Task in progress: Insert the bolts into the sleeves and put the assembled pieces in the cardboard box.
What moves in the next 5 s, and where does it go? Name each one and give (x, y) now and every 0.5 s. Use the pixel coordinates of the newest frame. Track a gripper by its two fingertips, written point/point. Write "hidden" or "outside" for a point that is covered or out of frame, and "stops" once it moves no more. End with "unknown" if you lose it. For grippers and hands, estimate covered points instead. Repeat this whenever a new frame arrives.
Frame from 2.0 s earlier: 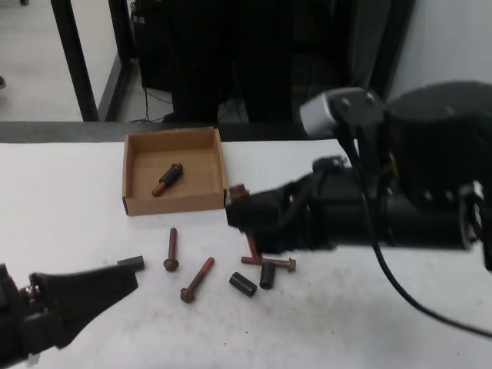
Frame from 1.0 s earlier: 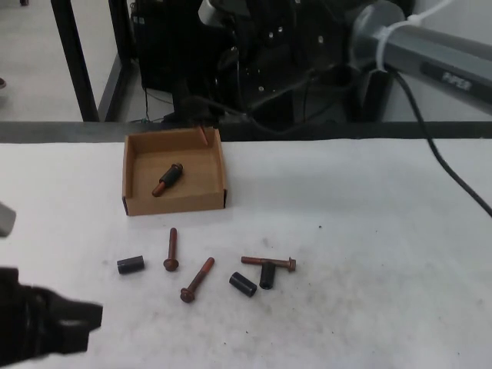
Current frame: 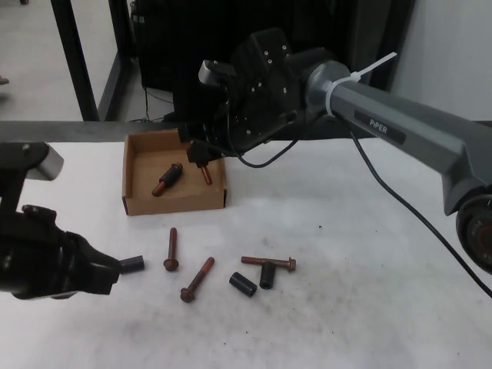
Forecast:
rusty bolt with black sleeve: (201, 162) (191, 181) (175, 188) stops
rusty bolt with black sleeve: (168, 179) (168, 178) (152, 179) stops
robot's left gripper: (112, 271)/(113, 271) (104, 259)/(107, 261) (95, 239)/(111, 253) (94, 218)/(113, 238) (105, 220)/(123, 241) (105, 227)/(122, 249) (110, 225)/(123, 249) (116, 226)/(127, 256) (119, 250)/(127, 279) (128, 246)/(136, 273) (131, 263)/(136, 276)
robot's right gripper: (196, 155)/(208, 155) (189, 156)/(208, 156) (195, 161)/(215, 161) (199, 131)/(217, 131) (210, 126)/(219, 126) (263, 149)/(263, 149) (313, 206)/(313, 206) (327, 280)/(349, 278) (328, 290)/(349, 288) (327, 287)/(347, 285) (318, 278)/(335, 278)

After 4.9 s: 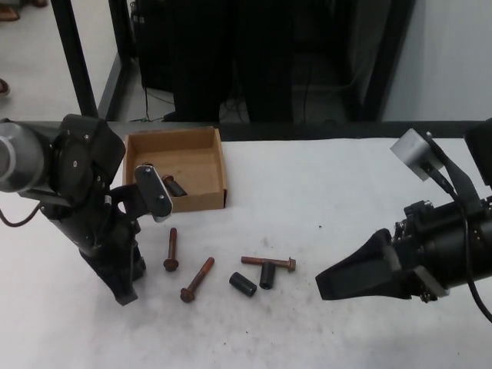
black sleeve: (133, 267) (148, 264) (149, 274) (137, 275) (116, 305) (90, 336) (93, 342) (95, 346) (96, 349) (97, 352) (98, 354)
robot's left gripper: (131, 263)/(136, 276) (145, 268)/(153, 278) (145, 268)/(155, 276) (128, 286)/(141, 293) (106, 286)/(118, 295) (83, 338)/(92, 354) (86, 343)/(95, 359) (88, 347)/(97, 365) (90, 351)/outside stops
robot's right gripper: (320, 284)/(337, 283) (317, 261)/(334, 261) (283, 264)/(298, 253) (267, 280)/(275, 253) (275, 276)/(271, 246) (230, 249)/(223, 225) (218, 274)/(209, 248) (204, 286)/(186, 256) (228, 279)/(208, 254) (225, 272)/(206, 246) (230, 243)/(212, 218)

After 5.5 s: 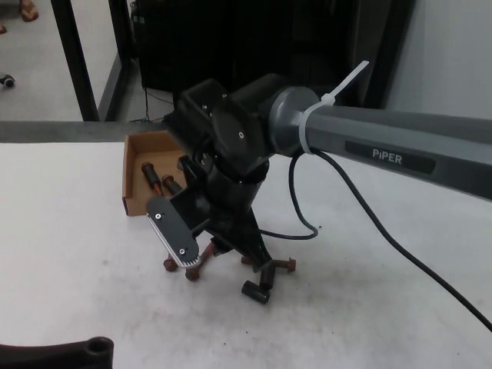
black sleeve: (99, 357) (99, 357) (99, 357) (99, 357) (99, 357) (99, 357) (99, 356) (97, 350) (89, 328) (97, 312) (164, 306)
rusty bolt: (202, 260) (202, 260) (204, 261) (208, 257) (211, 253) (212, 253) (214, 256) (215, 260) (193, 227) (197, 142) (210, 129)
black sleeve: (256, 292) (256, 292) (256, 292) (256, 292) (256, 292) (256, 292) (256, 292) (256, 297) (254, 316) stops
black sleeve: (268, 275) (268, 275) (268, 275) (268, 275) (268, 275) (268, 275) (268, 275) (269, 277) (277, 284) stops
robot's left gripper: (94, 358)/outside (94, 358)/outside (94, 358)/outside (94, 358)/outside (94, 358)/outside (95, 359)/outside (95, 359)/outside (89, 342)/(96, 363) (84, 334)/(93, 352) (84, 311)/(97, 325) (160, 302)/(172, 320)
robot's right gripper: (221, 248)/(203, 223) (214, 264)/(195, 240) (206, 275)/(187, 251) (206, 280)/(196, 267) (215, 273)/(195, 242) (224, 267)/(206, 236) (223, 264)/(211, 244) (218, 275)/(216, 268) (180, 195)/(181, 187) (191, 142)/(195, 134) (200, 124)/(207, 117)

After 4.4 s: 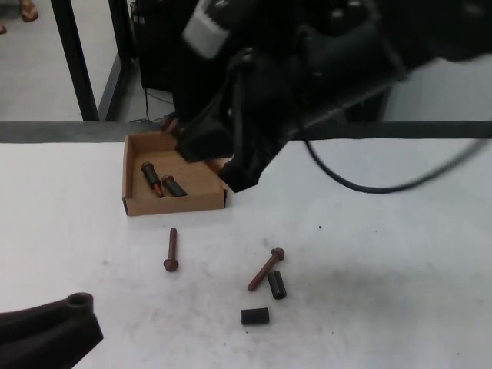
black sleeve: (84, 312) (151, 314) (212, 275) (226, 268) (250, 264) (251, 259) (252, 254) (252, 251) (252, 249) (250, 239) (248, 217)
rusty bolt: (194, 146) (205, 125) (230, 144) (244, 181) (237, 200) (237, 200) (237, 200) (242, 196) (247, 191) (250, 190) (250, 195)
robot's left gripper: (76, 314)/(88, 330) (149, 306)/(161, 324) (204, 275)/(217, 288) (219, 263)/(232, 278) (244, 261)/(258, 274) (243, 249)/(257, 257) (247, 249)/(261, 260) (248, 253)/(262, 265) (246, 246)/(260, 257) (244, 241)/(258, 251) (240, 213)/(255, 222)
robot's right gripper: (186, 147)/(190, 139) (200, 118)/(207, 111) (224, 139)/(232, 134) (235, 177)/(242, 174) (231, 189)/(239, 185) (234, 193)/(242, 189) (235, 192)/(243, 187) (247, 177)/(255, 173) (246, 182)/(254, 178) (241, 184)/(249, 180) (244, 190)/(252, 187)

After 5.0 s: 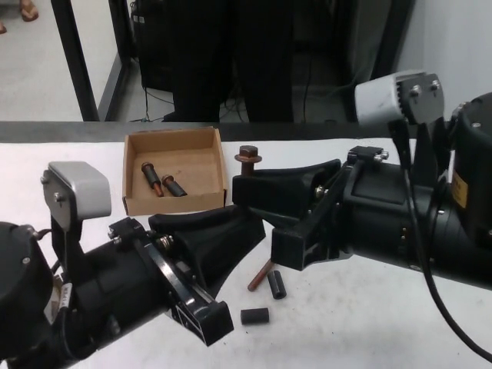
black sleeve: (248, 217) (228, 203) (190, 178) (175, 159) (191, 146) (188, 150) (186, 153) (196, 159) (198, 169) stops
rusty bolt: (250, 195) (228, 214) (190, 184) (173, 168) (189, 151) (187, 154) (186, 156) (195, 165) (196, 175) stops
robot's left gripper: (240, 213)/(255, 222) (223, 199)/(238, 204) (173, 164)/(190, 165) (178, 158)/(194, 159) (198, 145)/(211, 147) (177, 155)/(189, 156) (187, 152)/(200, 152) (192, 146)/(208, 145) (196, 162)/(216, 158) (204, 156)/(218, 155) (178, 185)/(193, 188)
robot's right gripper: (244, 190)/(252, 187) (256, 236)/(291, 217) (284, 305)/(285, 305) outside outside outside (297, 328)/(297, 328) (268, 277)/(269, 276) (279, 283)/(302, 268) (262, 254)/(289, 249) (261, 265)/(289, 267)

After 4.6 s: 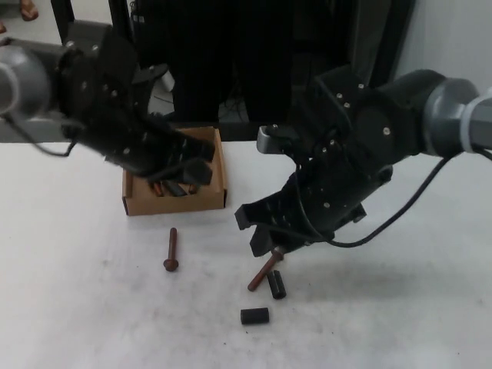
rusty bolt: (266, 269) (260, 267) (253, 264) (251, 263) (251, 263) (251, 263) (251, 263) (251, 264) (251, 264) (261, 256) (279, 242)
robot's left gripper: (197, 163)/(212, 162) (169, 185)/(184, 190) (158, 214)/(172, 224) (159, 212)/(173, 222) (155, 193)/(171, 203) (149, 188)/(164, 198) (164, 192)/(179, 203) (166, 193)/(182, 205) (160, 197)/(176, 208) (156, 251)/(171, 262) (164, 254)/(180, 272)
robot's right gripper: (257, 251)/(285, 248) (264, 266)/(292, 268) (249, 236)/(274, 246) (238, 245)/(264, 255) (245, 251)/(273, 256) (234, 257)/(263, 257) (244, 242)/(272, 243) (246, 250)/(274, 256) (251, 253)/(268, 258) (245, 240)/(262, 242) (279, 225)/(297, 223)

